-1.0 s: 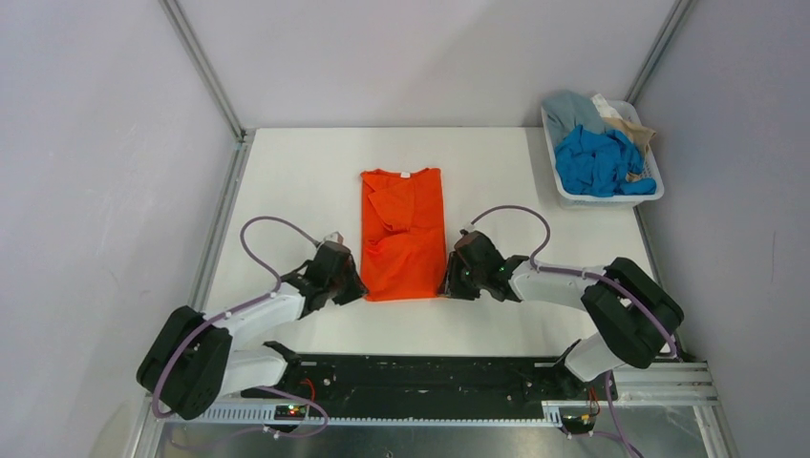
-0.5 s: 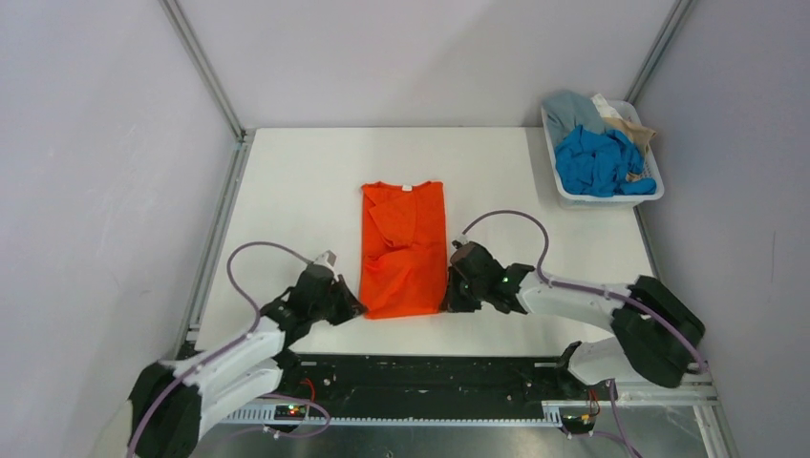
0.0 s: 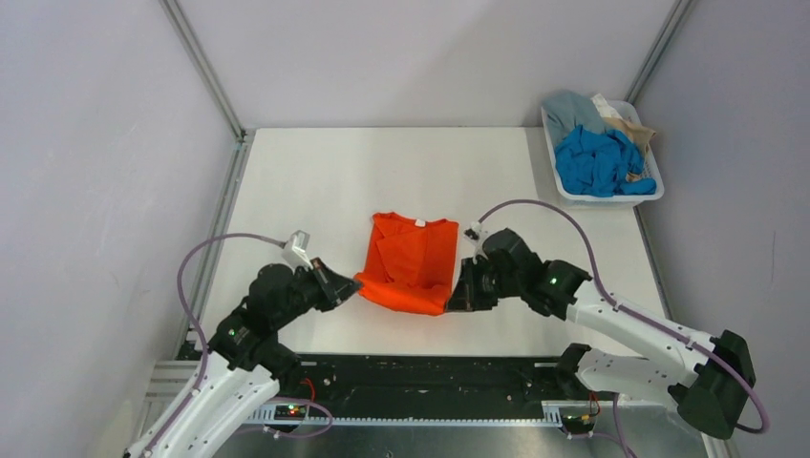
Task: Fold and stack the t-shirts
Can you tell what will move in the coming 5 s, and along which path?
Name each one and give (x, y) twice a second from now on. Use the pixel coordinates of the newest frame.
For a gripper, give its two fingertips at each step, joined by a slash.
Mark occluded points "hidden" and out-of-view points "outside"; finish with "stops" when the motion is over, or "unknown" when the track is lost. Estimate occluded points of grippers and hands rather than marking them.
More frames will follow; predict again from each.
orange t-shirt: (410, 263) (408, 257) (405, 246) (410, 238) (412, 237) (413, 237) (412, 237) (410, 241) (408, 246) stops
robot's left gripper: (361, 283)/(361, 283) (361, 239)/(361, 239) (363, 208)/(363, 208) (382, 194)/(382, 194) (378, 192)/(403, 182) (383, 213)/(410, 205) (387, 245)/(412, 237) (389, 256)/(415, 249) (379, 207)/(404, 194) (380, 214)/(402, 199) (363, 196)/(388, 184)
robot's right gripper: (447, 308)/(447, 308) (455, 262)/(455, 262) (450, 230)/(450, 230) (460, 219)/(460, 219) (456, 201)/(474, 216) (420, 197)/(443, 212) (430, 193)/(450, 211) (426, 181)/(449, 195) (406, 231)/(426, 246) (417, 248)/(435, 264) (423, 226)/(441, 238)

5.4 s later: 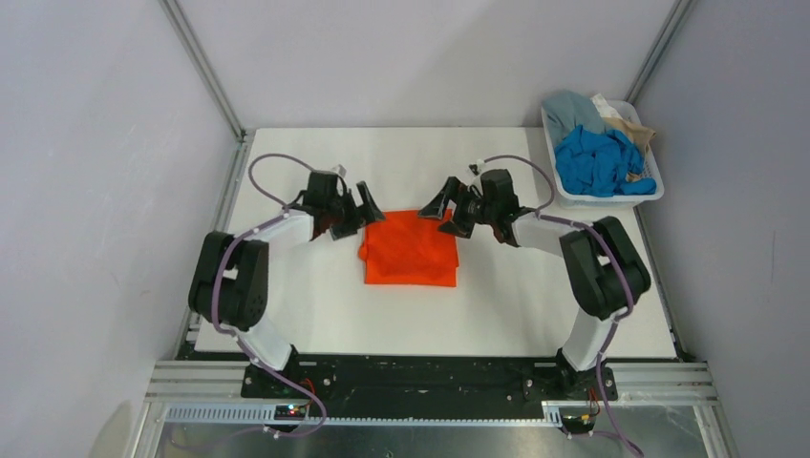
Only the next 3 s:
orange t-shirt: (410, 248) (402, 241) (386, 225) (339, 194) (298, 173) stops
robot's left gripper: (358, 230)/(384, 218) (380, 243)/(390, 240) (366, 227)/(366, 227) (311, 171)/(311, 171) (272, 163)/(273, 163) (248, 151)/(276, 156) (262, 131)/(299, 129)
robot's right gripper: (419, 214)/(438, 227) (424, 221)/(444, 235) (447, 207)/(472, 217) (489, 222)/(517, 236) (533, 224)/(563, 241) (548, 233)/(579, 253) (539, 238)/(572, 257)

